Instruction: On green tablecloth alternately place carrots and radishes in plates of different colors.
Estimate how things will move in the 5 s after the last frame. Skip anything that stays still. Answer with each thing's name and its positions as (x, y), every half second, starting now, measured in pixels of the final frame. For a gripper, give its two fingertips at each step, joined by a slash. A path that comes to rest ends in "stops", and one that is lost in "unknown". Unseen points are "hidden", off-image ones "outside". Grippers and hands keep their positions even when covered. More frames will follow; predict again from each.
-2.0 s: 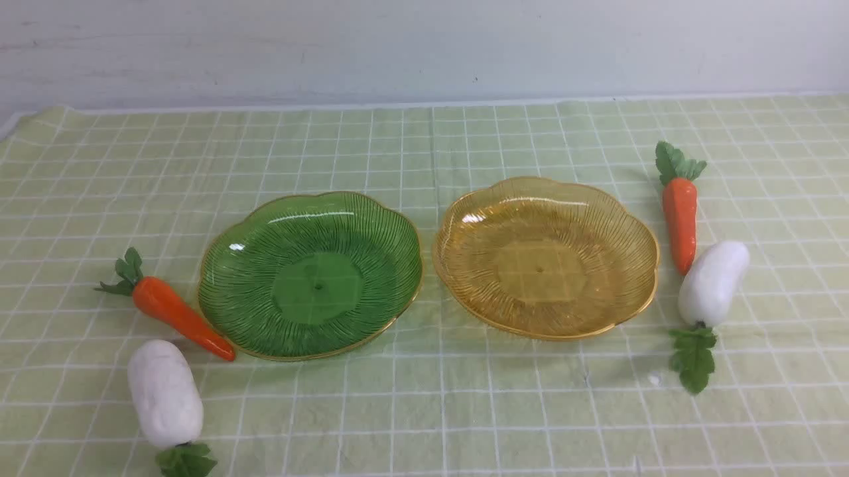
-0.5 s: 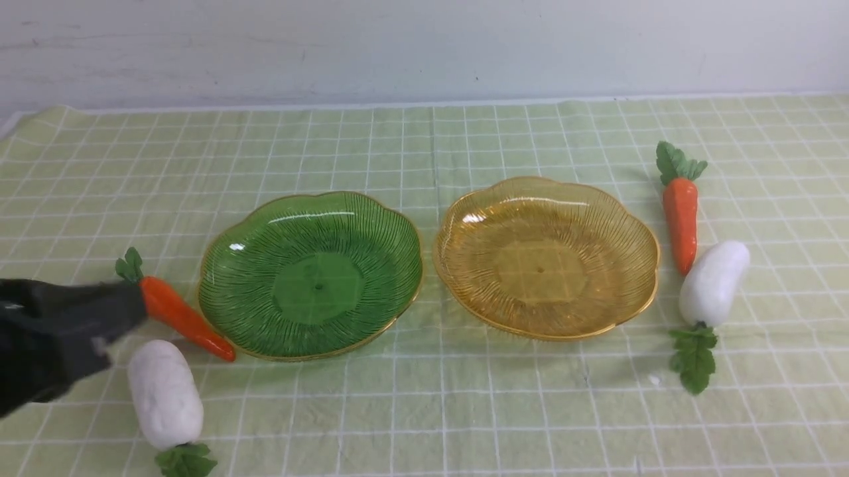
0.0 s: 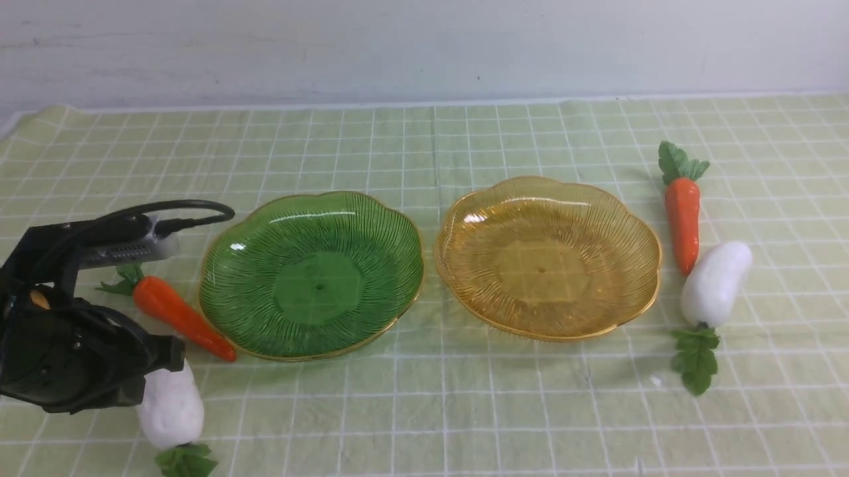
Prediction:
white radish with green leaves: (168, 404) (168, 404) (162, 408) (184, 288) (219, 283) (254, 278) (279, 275) stops
white radish with green leaves: (708, 303) (708, 303) (708, 303) (708, 303) (587, 283) (466, 263) (378, 258) (348, 281) stops
orange carrot with green leaves: (168, 307) (168, 307) (168, 307) (168, 307) (168, 307) (168, 307) (168, 307) (167, 309) (159, 319) (229, 150) (491, 223)
orange carrot with green leaves: (681, 208) (681, 208) (681, 208) (681, 208) (681, 208) (681, 208) (681, 208) (681, 208) (681, 208) (683, 208) (703, 196)
robot's left gripper: (142, 391)/(142, 391) (128, 372)/(186, 368) (146, 415)/(197, 406) (168, 279)/(222, 273) (235, 235)/(280, 231) (216, 248)/(279, 246) (94, 265)/(96, 264) (122, 307)/(161, 291) (149, 317)/(177, 305) (215, 140)/(244, 131) (484, 212)/(509, 209)
robot's right gripper: outside (838, 298)/(838, 298) (787, 250)/(826, 256) (694, 244)/(757, 267) (702, 282)/(748, 294) (471, 186)/(511, 196) (336, 214)/(378, 227) (465, 100)/(508, 98) (715, 116)/(718, 116) (675, 213)/(714, 221) (696, 221)/(715, 225)

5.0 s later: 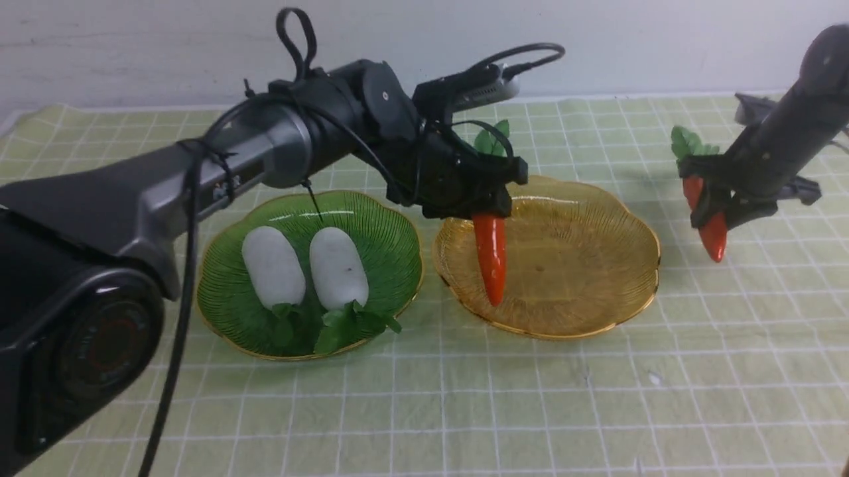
orange carrot with green leaves: (491, 223) (519, 246) (522, 256) stops
orange carrot with green leaves: (703, 196) (603, 237) (563, 262) stops
robot's left gripper: (484, 212)/(509, 209) (463, 246)/(515, 242) (325, 65)/(325, 65) (73, 235)/(73, 235) outside outside (1, 439)/(1, 439) outside stops
robot's right gripper: (696, 221)/(715, 225) (619, 218)/(638, 220) (586, 238)/(639, 238) outside outside outside outside outside outside outside outside

